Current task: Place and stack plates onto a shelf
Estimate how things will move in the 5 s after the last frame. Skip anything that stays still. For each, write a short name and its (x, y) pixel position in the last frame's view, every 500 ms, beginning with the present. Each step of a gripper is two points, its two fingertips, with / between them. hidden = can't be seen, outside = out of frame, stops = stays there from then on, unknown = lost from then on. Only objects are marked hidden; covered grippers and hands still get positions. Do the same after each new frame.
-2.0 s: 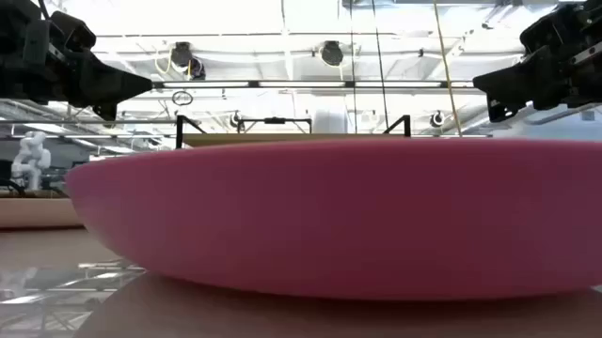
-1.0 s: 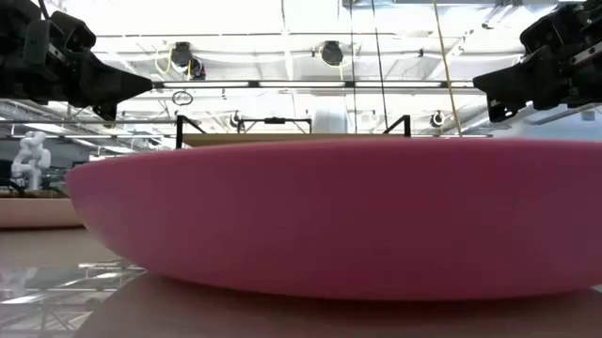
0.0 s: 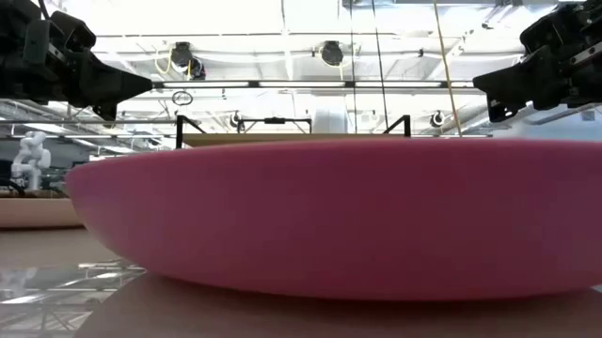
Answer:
robot's right gripper: (476, 97)/(476, 97) (471, 82)/(471, 82) (470, 74)/(470, 74) (470, 72)/(470, 72) (472, 17)/(472, 17) (465, 19)/(465, 20) (458, 27)/(454, 37) (446, 55)/(443, 62) (432, 38)/(429, 44) (414, 71)/(411, 74) (406, 128)/(399, 127)

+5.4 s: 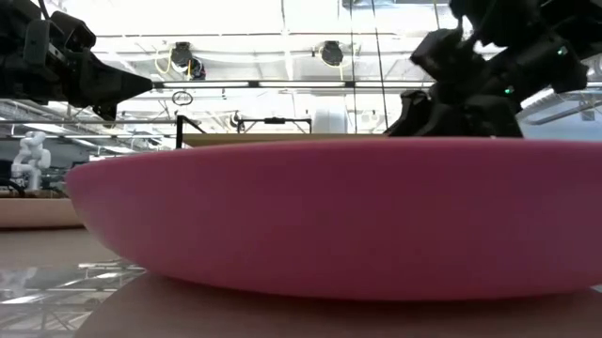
beige plate: hidden hidden hidden hidden hidden hidden (340, 51) (341, 60) (332, 115) (334, 119) (337, 123)
robot's right gripper: (390, 161)/(377, 153) (386, 190)/(369, 177) (390, 203)/(374, 188) (389, 204)/(377, 193) (392, 207)/(385, 200) (378, 186)/(378, 186) (351, 68)/(351, 68) (332, 46)/(332, 46) (328, 111)/(328, 111) (330, 122)/(330, 122) (326, 101)/(326, 101)

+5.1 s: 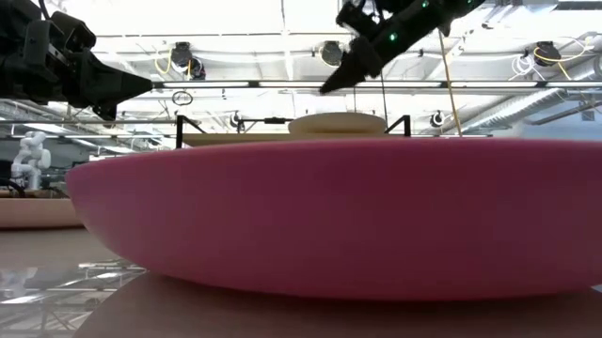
robot's left gripper: (152, 87)/(151, 86) (152, 87)/(151, 85) (152, 87)/(151, 85) (152, 85)/(151, 84) (153, 65)/(152, 63) (151, 53)/(151, 51) (161, 72)/(161, 70) (177, 109)/(178, 108) (182, 109)/(183, 109) (150, 150)/(150, 151) (175, 163)/(176, 163)
robot's right gripper: (323, 89)/(323, 89) (337, 22)/(337, 23) outside outside/(374, 0) outside outside outside/(379, 2) outside/(379, 4) outside/(382, 14) stops

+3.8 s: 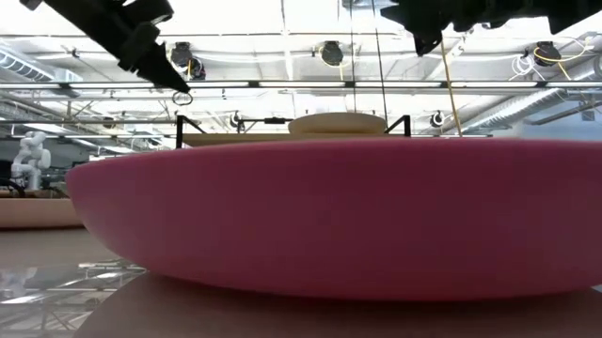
beige plate: (338, 124) (340, 124) (343, 124) (346, 124) stops
black plate: hidden hidden hidden hidden hidden hidden hidden hidden (187, 84) (250, 74) (328, 80)
wooden shelf with black frame: (293, 163) (297, 163) (300, 163) (303, 163) stops
robot's left gripper: (190, 92)/(190, 92) (150, 143)/(150, 143) (157, 162)/(157, 162) (187, 163)/(188, 163) (154, 177)/(154, 178) (144, 195)/(145, 201) (144, 205)/(144, 211) (138, 187)/(138, 187) (155, 107)/(155, 107) (259, 43)/(259, 43) (334, 67)/(334, 67)
robot's right gripper: outside/(381, 13) outside/(382, 14) outside/(382, 11) outside/(383, 9) outside/(384, 10) outside/(386, 7) outside/(387, 6) outside/(386, 5) outside/(386, 5) outside outside

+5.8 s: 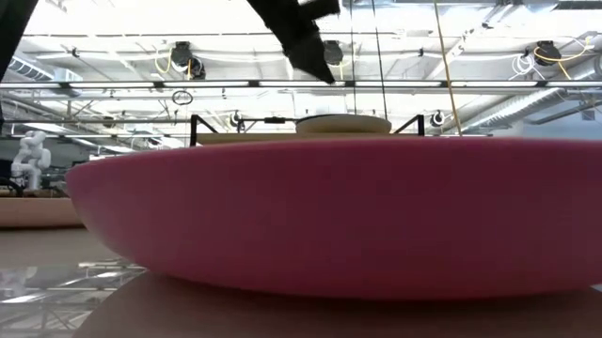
robot's left gripper: (329, 73)/(332, 79) outside (232, 3)/outside (227, 27)/(229, 17) stops
robot's right gripper: outside outside outside/(413, 8) (442, 112)/(445, 112) (433, 144)/(437, 139) (410, 149)/(413, 144) (441, 167)/(443, 161) (458, 205)/(461, 199) (460, 214)/(463, 210) (453, 195)/(456, 192) (462, 197)/(465, 194)

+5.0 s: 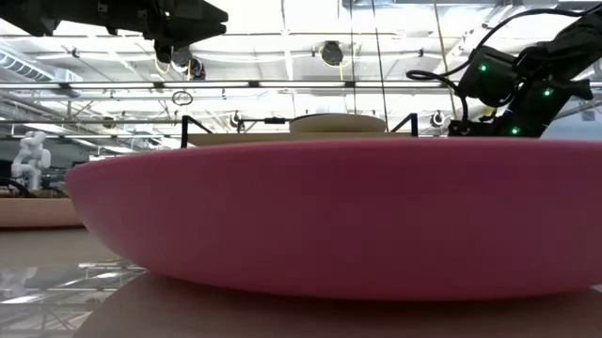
pink plate: hidden hidden hidden hidden hidden (447, 143) (413, 65) (353, 52) (338, 97) (338, 115) (344, 115)
robot's left gripper: (227, 27)/(228, 17) (227, 24)/(228, 13) (227, 27)/(228, 15) (227, 27)/(228, 16) (228, 24)/(228, 12) (228, 6)/outside (228, 3)/outside (228, 5)/outside (228, 10)/outside stops
robot's right gripper: (462, 197)/(466, 194) (467, 203)/(471, 200) (472, 211)/(474, 210) (460, 199)/(460, 199) (450, 173)/(450, 173) (435, 117)/(435, 117) (394, 26)/(394, 26) (339, 26)/(339, 26) (326, 84)/(326, 84) (327, 112)/(327, 112) (339, 113)/(339, 113)

